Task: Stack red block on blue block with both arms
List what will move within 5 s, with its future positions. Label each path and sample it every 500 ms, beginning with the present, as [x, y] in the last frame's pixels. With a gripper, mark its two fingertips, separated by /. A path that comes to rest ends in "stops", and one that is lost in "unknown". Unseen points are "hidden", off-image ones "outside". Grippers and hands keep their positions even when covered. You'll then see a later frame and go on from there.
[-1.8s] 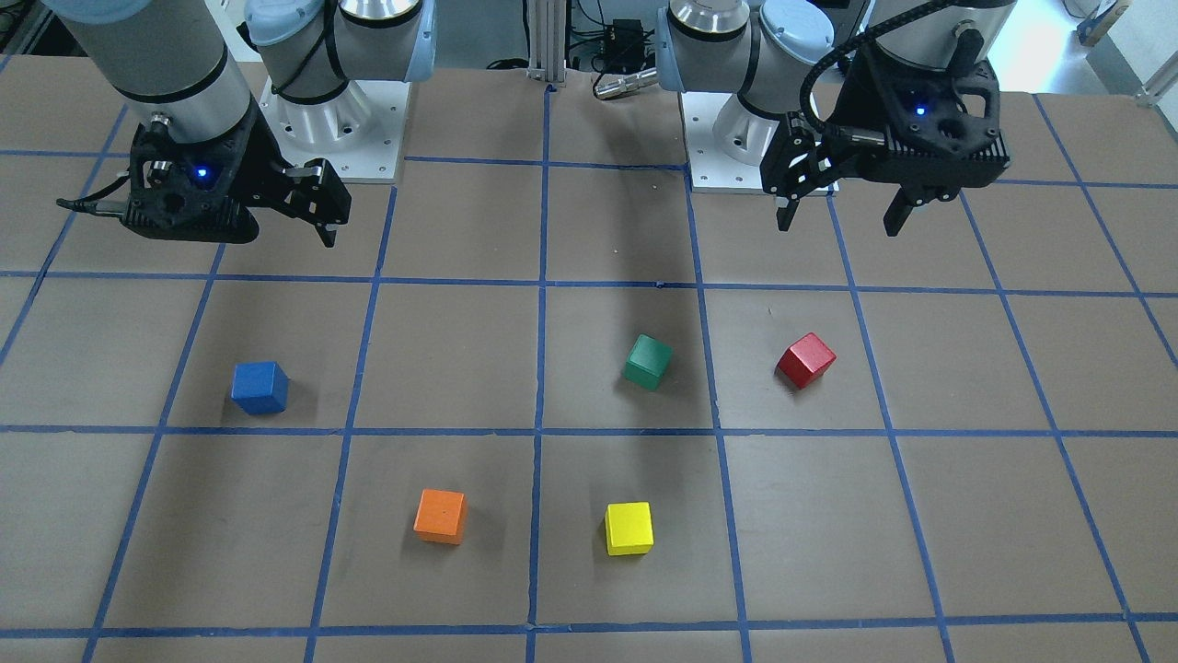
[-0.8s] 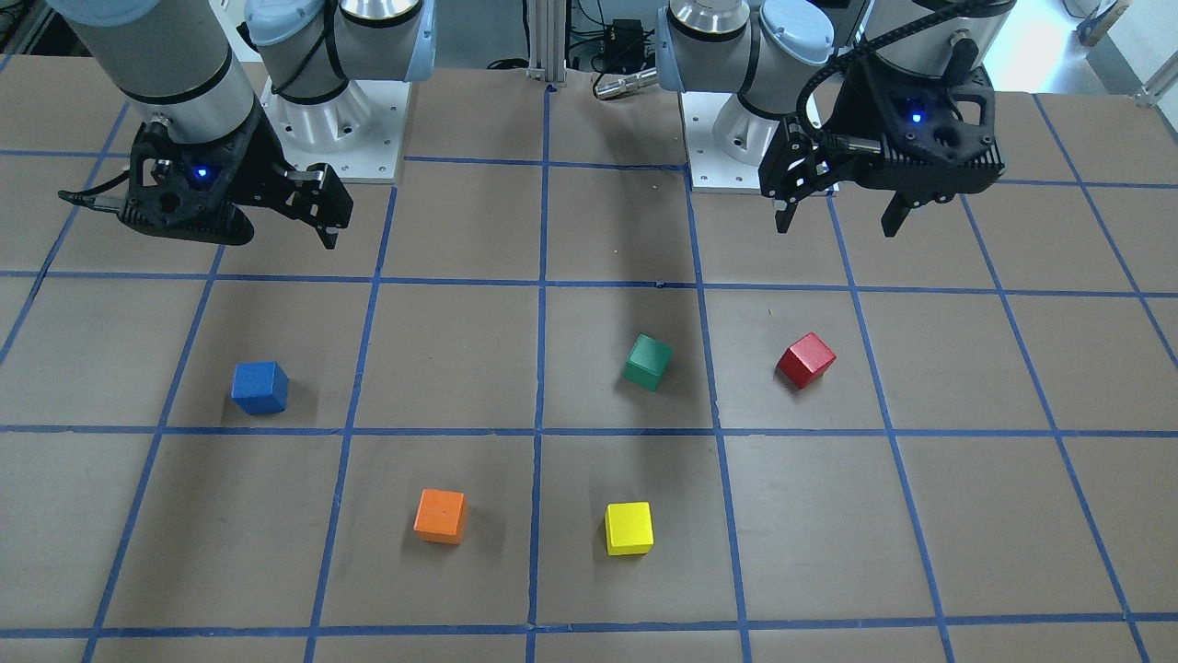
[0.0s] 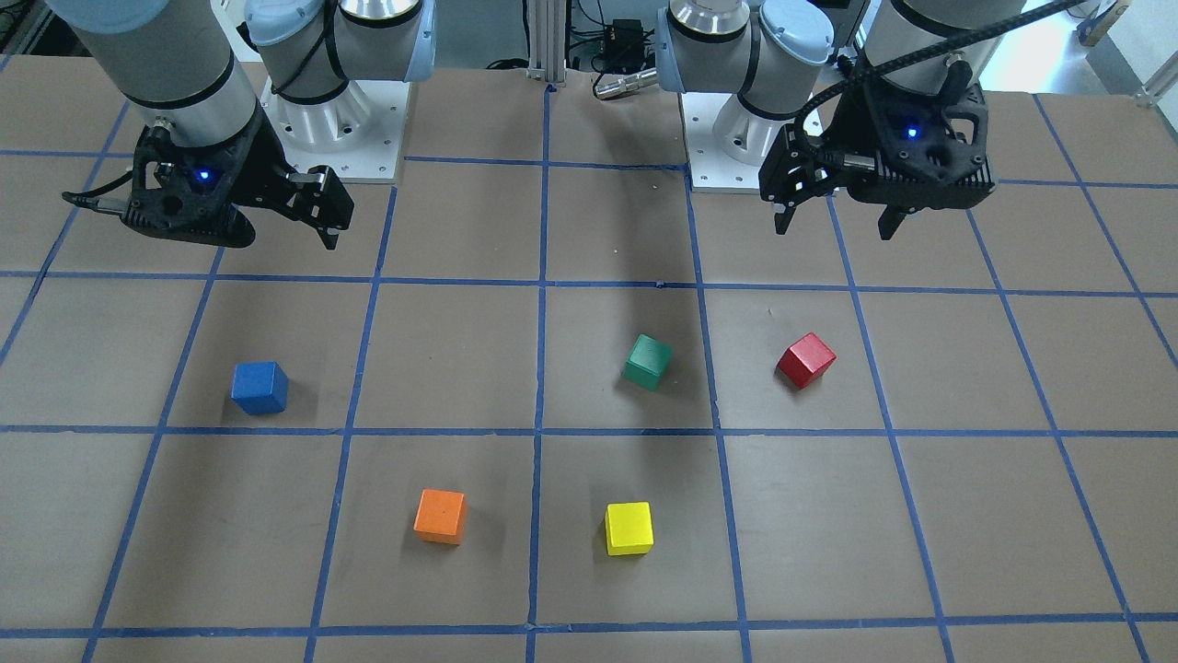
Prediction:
red block: [806, 359] [806, 359] [806, 359] [806, 359] [806, 359] [773, 354] [717, 345] [655, 338] [548, 350] [531, 361] [514, 372]
robot's left gripper: [879, 234]/[785, 230] [908, 269]/[829, 274] [895, 321]/[829, 328] [861, 336]/[805, 350] [839, 349]/[786, 362] [828, 364]/[794, 373] [798, 361]/[762, 364] [673, 345]/[631, 341] [567, 361]/[527, 359] [526, 378]/[488, 379] [534, 384]/[481, 386]
robot's right gripper: [331, 242]/[245, 232] [331, 242]/[244, 232] [332, 242]/[245, 232] [332, 242]/[246, 232] [332, 242]/[246, 232] [332, 242]/[245, 232] [332, 242]/[246, 233] [330, 246]/[244, 236] [322, 252]/[236, 241] [325, 278]/[242, 268] [325, 279]/[243, 269]

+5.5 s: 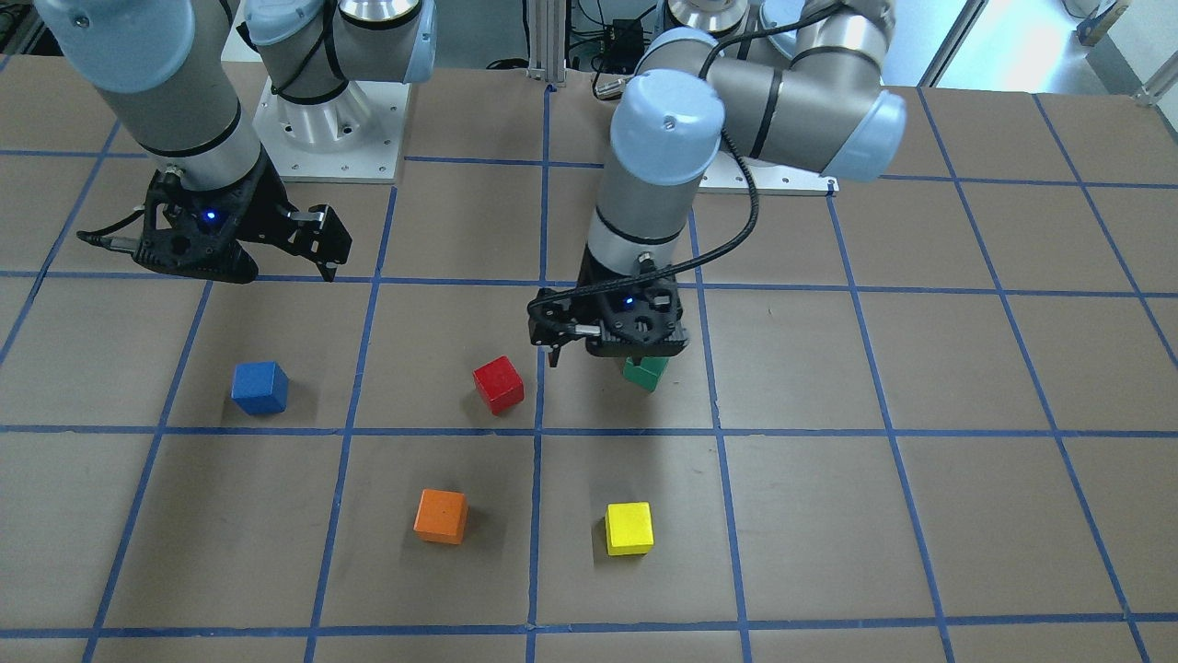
red block: [497, 383] [497, 383] [497, 383] [497, 383] [497, 383] [497, 383] [497, 383] [497, 383] [428, 383] [345, 383] [280, 372]
robot's left gripper: [627, 362]/[552, 364] [778, 271]/[689, 266] [850, 247]/[755, 240] [858, 249]/[764, 245] stops
robot's right gripper: [330, 274]/[247, 265] [384, 305]/[303, 302] [463, 361]/[387, 368] [503, 379]/[433, 393] [516, 371]/[451, 390] [525, 365]/[463, 388] [528, 370]/[467, 393] [522, 375]/[474, 393] [503, 377]/[466, 389] [388, 379]/[342, 384] [260, 379]/[215, 376]

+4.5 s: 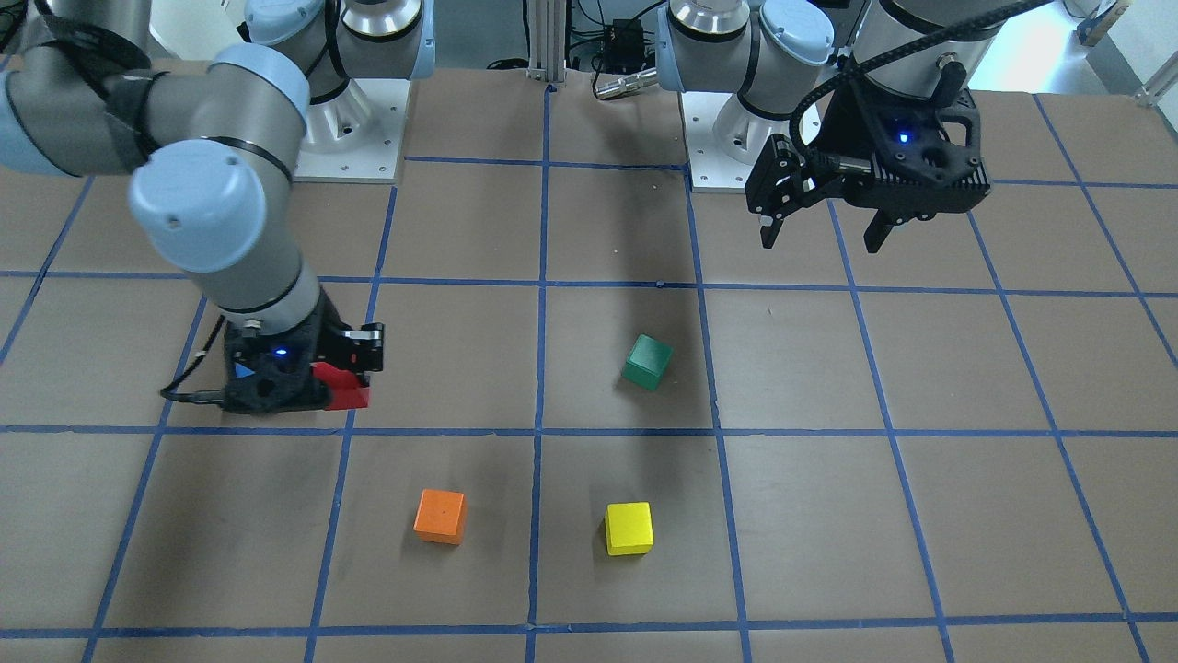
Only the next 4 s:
red block: [339, 383] [275, 371] [237, 363] [243, 363] stops
robot's right gripper: [374, 379]/[328, 383] [255, 378]/[211, 375] [262, 363]/[220, 363] [267, 362]/[226, 364] [269, 362]/[228, 364] [274, 359]/[218, 364] [266, 351]/[192, 358] [238, 290]/[152, 292] [319, 258]/[227, 256]

